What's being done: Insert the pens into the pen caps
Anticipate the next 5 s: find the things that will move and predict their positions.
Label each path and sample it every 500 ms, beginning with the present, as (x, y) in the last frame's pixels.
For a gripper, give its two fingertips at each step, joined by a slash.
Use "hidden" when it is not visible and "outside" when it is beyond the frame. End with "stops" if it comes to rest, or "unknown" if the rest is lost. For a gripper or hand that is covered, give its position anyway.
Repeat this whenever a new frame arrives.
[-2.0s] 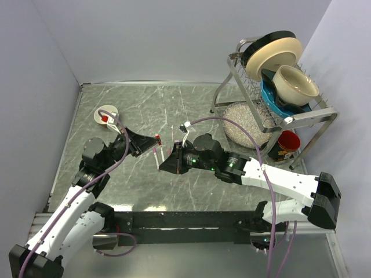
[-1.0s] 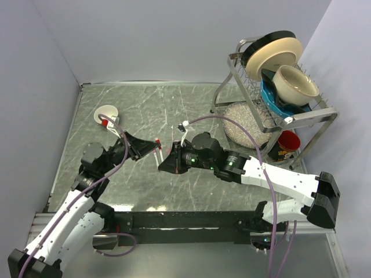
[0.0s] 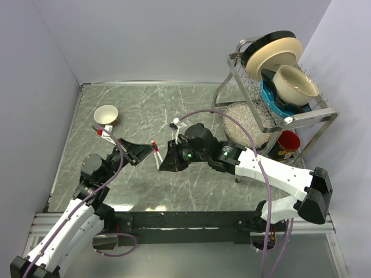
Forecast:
white marker with red end: (159, 156) (158, 156) (160, 155) (157, 153) (157, 150) (164, 152) (163, 158) (162, 161) stops
red marker cap: (154, 145) (151, 145) (154, 145) (152, 143) (156, 138) (163, 140) hidden hidden (162, 155) stops
robot's left gripper: (156, 147)/(156, 147) (154, 147)/(154, 147) (157, 148)/(157, 148) (155, 145)/(155, 145) (157, 141)/(157, 141) (164, 141)/(164, 141) (162, 149)/(162, 149) (154, 154)/(163, 150) (112, 139)/(119, 127) (84, 180)/(85, 168) (83, 179)/(84, 169)
robot's right gripper: (161, 166)/(162, 165) (159, 164)/(160, 163) (162, 164)/(163, 163) (157, 162)/(158, 162) (154, 160)/(155, 160) (177, 154)/(190, 147) (185, 151)/(199, 144) (188, 151)/(200, 143) (185, 153)/(197, 145) (173, 160)/(187, 152) (164, 163)/(178, 154)

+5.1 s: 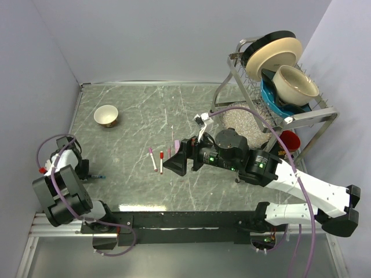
blue pen: (93, 176) (110, 169) (129, 161) (147, 153) (155, 150) (160, 148) (165, 146) (171, 147) (173, 146) (175, 144) (176, 141)
robot's left gripper: (86, 181)/(86, 172) (86, 177)/(86, 177) (100, 159)/(100, 159) (145, 146)/(145, 146) (151, 143)/(151, 143) (151, 143)/(152, 140) (135, 135)/(140, 122) (102, 141)/(101, 124) (95, 158)/(88, 147) (96, 161)/(90, 153) (94, 158)/(90, 153)
robot's right gripper: (164, 163)/(178, 154) (166, 162)/(180, 153) (159, 165)/(175, 158) (153, 157)/(164, 154) (151, 158)/(157, 157) (150, 157)/(151, 157) (161, 155)/(162, 155) (170, 155)/(171, 154) (171, 153)/(172, 153) (173, 150)/(174, 150) (174, 149)/(175, 149)

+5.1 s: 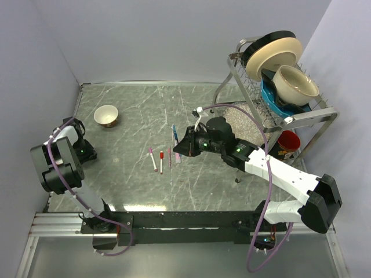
blue pen: (177, 141) (179, 139) (182, 137) (185, 136) stops
robot's left gripper: (94, 158)/(90, 153) (94, 158)/(91, 153) (105, 154)/(105, 154) (88, 148)/(89, 139) (74, 155)/(73, 146) (70, 158)/(68, 149) (70, 159)/(68, 151) (78, 144)/(83, 137) (68, 140)/(77, 138) (58, 145)/(58, 145) (64, 152)/(64, 152)
robot's right gripper: (174, 149)/(175, 148) (175, 148)/(176, 147) (180, 146)/(181, 146) (185, 144)/(186, 143) (184, 142)/(186, 142) (185, 142)/(186, 142) (184, 142)/(185, 142) (184, 142)/(185, 142) stops

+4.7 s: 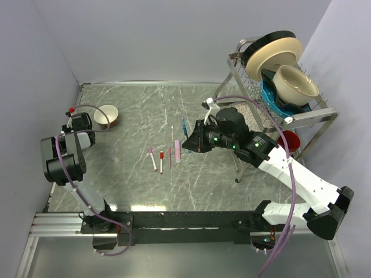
blue pen: (187, 136) (187, 135) (192, 133) (193, 133) (194, 134) (200, 134) (207, 133) (210, 133) (208, 133) stops
robot's left gripper: (57, 147)/(57, 147) (64, 154)/(64, 154) (73, 153)/(73, 153) (86, 139)/(86, 139) (82, 140)/(82, 140) (89, 141)/(89, 141) (110, 141)/(110, 141) (86, 122)/(88, 116) (95, 136)/(92, 130) (99, 148)/(95, 141) (98, 150)/(95, 143)
robot's right gripper: (184, 145)/(185, 144) (184, 145)/(185, 144) (188, 143)/(189, 143) (189, 142)/(190, 142) (190, 143)/(191, 143) (194, 142)/(196, 142) (202, 141)/(203, 140) (203, 142)/(204, 142) (201, 141)/(202, 141) stops

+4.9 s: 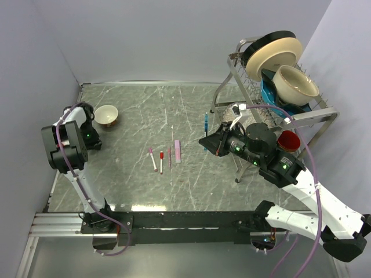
blue pen: (206, 131) (207, 132) (210, 135) (209, 141) (192, 148) (180, 153) (173, 157) (173, 156) stops
robot's left gripper: (98, 149)/(94, 143) (98, 149)/(98, 148) (106, 152)/(106, 152) (137, 152)/(137, 152) (161, 135)/(161, 135) (169, 131)/(169, 131) (167, 131)/(167, 131) stops
robot's right gripper: (201, 139)/(202, 139) (201, 139)/(202, 139) (204, 142)/(205, 142) (205, 149)/(206, 148) (187, 156)/(188, 156) (174, 162)/(175, 162) (170, 167)/(171, 167) (170, 165)/(171, 165) stops

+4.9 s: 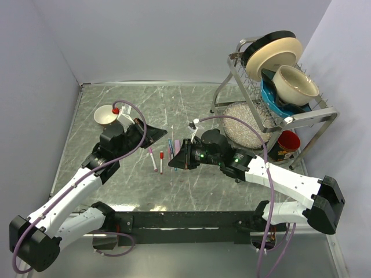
blue pen: (172, 155) (171, 154) (171, 154) (169, 154) (169, 155) (169, 155) (169, 155) (169, 154) (169, 144) stops
clear pen cap: (167, 133) (167, 133) (166, 133) (166, 133) (166, 134) (166, 135) (165, 138) (165, 138) (165, 125) stops
robot's left gripper: (165, 131)/(165, 131) (165, 132)/(166, 132) (165, 132)/(165, 132) (165, 131)/(165, 131) (164, 132)/(164, 132) (165, 133)/(165, 133) (164, 137)/(165, 137) (165, 137)/(165, 137) (165, 139)/(167, 139) (162, 122)/(167, 124) (164, 118)/(166, 118)
robot's right gripper: (169, 163)/(170, 163) (168, 162)/(169, 162) (167, 162)/(168, 162) (166, 163)/(167, 163) (166, 163)/(167, 163) (166, 163)/(167, 163) (165, 163)/(166, 163) (167, 162)/(168, 162) (165, 151)/(166, 151) (164, 152)/(165, 152) (164, 154)/(165, 153)

